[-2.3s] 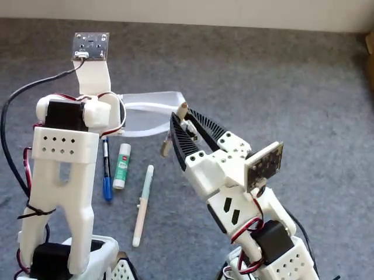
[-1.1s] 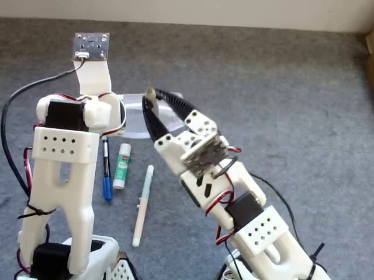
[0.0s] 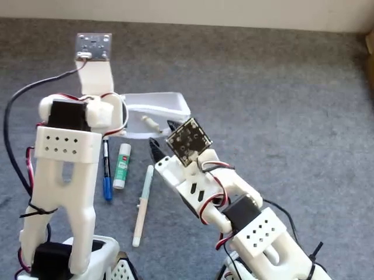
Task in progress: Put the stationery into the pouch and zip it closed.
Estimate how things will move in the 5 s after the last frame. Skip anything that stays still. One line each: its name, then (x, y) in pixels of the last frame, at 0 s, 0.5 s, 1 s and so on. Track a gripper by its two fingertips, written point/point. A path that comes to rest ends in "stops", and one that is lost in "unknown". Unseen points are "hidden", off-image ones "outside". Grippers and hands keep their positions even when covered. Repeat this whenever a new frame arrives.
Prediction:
translucent zipper pouch: (150, 116) (134, 115) (117, 115) (100, 114) (93, 112) (85, 109) (81, 107) (81, 107) (81, 107) (81, 107) (106, 106)
beige pen: (150, 123) (134, 119) (118, 116) (103, 112) (96, 111) (89, 111) (85, 110) (85, 110) (85, 110) (85, 110) (103, 109)
pink and light blue pen: (143, 205) (143, 205) (143, 205) (143, 205) (143, 205) (143, 205) (151, 208) (172, 215) (187, 221) (193, 226) (192, 195)
left gripper: (115, 123)/(115, 117) (99, 124)/(98, 118) (83, 126)/(82, 120) (68, 127)/(65, 121) (61, 127)/(59, 121) (55, 126)/(52, 121) (51, 126)/(49, 121) (51, 126)/(49, 121) (51, 126)/(49, 121) (51, 126)/(49, 121) (75, 121)/(72, 115)
right gripper: (151, 139)/(169, 121) (154, 148)/(172, 133) (157, 157)/(175, 144) (160, 167)/(178, 155) (152, 172)/(170, 163) (145, 178)/(162, 171) (146, 185)/(161, 180) (157, 193)/(168, 188) (167, 200)/(174, 196) (174, 206)/(181, 201) (178, 170)/(186, 167)

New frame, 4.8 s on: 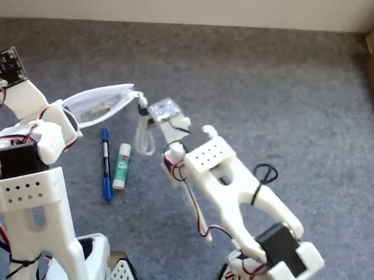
translucent zipper pouch: (96, 107) (116, 110) (123, 113) (123, 113) (123, 114) (123, 114) (123, 114) (123, 114) (123, 115) (123, 115) (119, 116)
beige pen: (95, 111) (114, 110) (122, 111) (122, 112) (122, 112) (122, 112) (122, 112) (122, 113) (122, 113) (123, 113) (120, 117)
pink and light blue pen: (192, 203) (190, 185) (178, 178) (163, 175) (151, 168) (143, 148) (144, 126) (147, 105) (142, 110) (138, 120) (125, 120)
left gripper: (65, 123)/(63, 117) (84, 123)/(82, 117) (89, 124)/(88, 118) (90, 125)/(88, 119) (90, 125)/(88, 119) (90, 125)/(88, 120) (90, 126)/(88, 120) (90, 127)/(88, 121) (90, 127)/(88, 121) (90, 127)/(88, 121) (85, 126)/(84, 120)
right gripper: (176, 182)/(184, 178) (177, 161)/(186, 157) (165, 155)/(175, 150) (152, 154)/(163, 147) (145, 148)/(158, 143) (144, 135)/(161, 129) (147, 117)/(164, 111) (150, 99)/(168, 93) (141, 103)/(157, 98) (138, 117)/(150, 107) (139, 126)/(153, 115)

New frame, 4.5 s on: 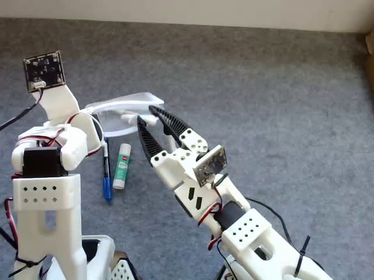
translucent zipper pouch: (123, 115) (119, 116) (106, 114) (60, 104) (49, 106) (49, 106) (49, 106) (54, 104) (84, 102) (120, 103) (134, 105)
beige pen: (123, 113) (120, 117) (107, 118) (61, 110) (50, 113) (50, 113) (50, 113) (56, 112) (85, 110) (121, 109) (135, 110)
pink and light blue pen: (138, 120) (125, 120) (104, 118) (57, 112) (47, 114) (47, 114) (47, 114) (52, 113) (81, 112) (117, 112) (130, 113)
green and white glue stick: (122, 166) (122, 166) (122, 166) (122, 166) (122, 167) (125, 169) (128, 171) (137, 172) (161, 154) (175, 138) (177, 130)
left gripper: (90, 127)/(88, 121) (85, 126)/(84, 120) (73, 126)/(71, 120) (34, 127)/(30, 122) (25, 130)/(21, 125) (25, 130)/(21, 125) (25, 130)/(21, 125) (30, 128)/(26, 123) (56, 121)/(53, 116) (88, 117)/(85, 112) (99, 117)/(96, 111)
right gripper: (138, 117)/(150, 107) (139, 126)/(153, 115) (140, 138)/(154, 127) (134, 159)/(150, 151) (123, 165)/(139, 156) (123, 165)/(138, 159) (124, 166)/(137, 162) (130, 166)/(143, 162) (154, 146)/(167, 143) (168, 128)/(183, 125) (170, 118)/(188, 115)

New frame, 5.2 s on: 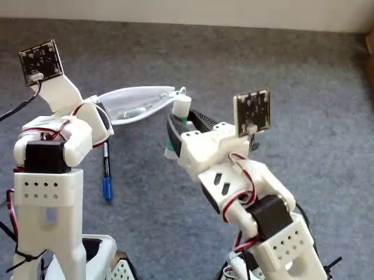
translucent zipper pouch: (134, 106) (134, 106) (134, 110) (134, 114) (134, 118) (135, 120) (135, 121) (135, 121) (132, 120) (102, 108) (68, 100)
beige pen: (136, 110) (136, 110) (137, 114) (138, 117) (140, 121) (140, 122) (140, 123) (140, 123) (139, 121) hidden hidden
pink and light blue pen: (130, 113) (130, 113) (131, 115) (132, 117) (133, 120) (132, 120) (132, 121) (132, 121) (132, 120) hidden hidden
green and white glue stick: (177, 127) (150, 112) (144, 112) (138, 112) (132, 111) (134, 117) (135, 124) (133, 125) (124, 120) (94, 113) (66, 113)
left gripper: (99, 117)/(96, 111) (99, 117)/(96, 111) (99, 117)/(97, 111) (99, 117)/(97, 111) (99, 117)/(97, 111) (99, 117)/(97, 111) (99, 117)/(97, 111) (98, 117)/(95, 112) (95, 118)/(93, 112) (67, 118)/(64, 112) (36, 120)/(33, 115)
right gripper: (170, 115)/(189, 111) (144, 102)/(165, 96) (137, 105)/(158, 98) (131, 107)/(151, 101) (124, 110)/(144, 103) (126, 118)/(146, 110) (129, 126)/(148, 116) (131, 135)/(150, 123) (134, 146)/(152, 129) (126, 171)/(143, 150) (113, 182)/(129, 163)

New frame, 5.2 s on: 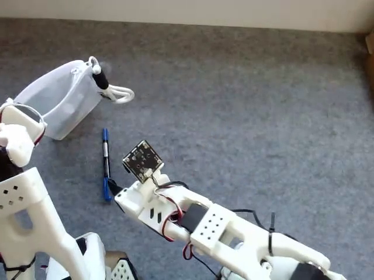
translucent zipper pouch: (58, 100) (58, 100) (58, 100) (58, 100) (58, 100) (58, 100) (58, 100) (59, 100) (60, 100) (66, 101) (110, 103)
green and white glue stick: (60, 115) (60, 115) (60, 115) (60, 115) (60, 115) (60, 115) (60, 115) (61, 115) (61, 115) (65, 114) (102, 113)
blue and black marker: (106, 165) (106, 165) hidden (127, 165) (152, 167) (179, 169) (182, 167) (180, 163) (178, 162) (183, 162) (191, 159)
left gripper: (28, 122)/(24, 117) (28, 122)/(24, 117) (28, 122)/(24, 117) (28, 122)/(24, 117) (28, 122)/(24, 117) (28, 122)/(24, 117) (28, 122)/(24, 117) (29, 122)/(25, 118) (30, 123)/(26, 118) (36, 122)/(33, 117) (79, 118)/(76, 113)
right gripper: (108, 180)/(125, 162) (97, 175)/(116, 162) (102, 174)/(117, 164) (117, 171)/(126, 165) (149, 170)/(155, 166) (175, 170)/(182, 165) (175, 165)/(184, 160) (166, 151)/(176, 146) (165, 147)/(172, 142) (170, 146)/(176, 142) (174, 139)/(181, 135)

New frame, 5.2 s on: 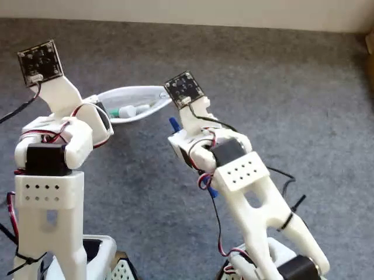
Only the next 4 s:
blue and black marker: (193, 157) (186, 149) (177, 132) (164, 106) (157, 99) (151, 84) (150, 83) (139, 104) (128, 116)
right gripper: (176, 136)/(183, 132) (169, 124)/(179, 120) (165, 105)/(177, 101) (160, 76)/(173, 73) (154, 71)/(167, 68) (151, 61)/(165, 59) (151, 65)/(164, 63) (144, 93)/(158, 92) (135, 111)/(151, 110)

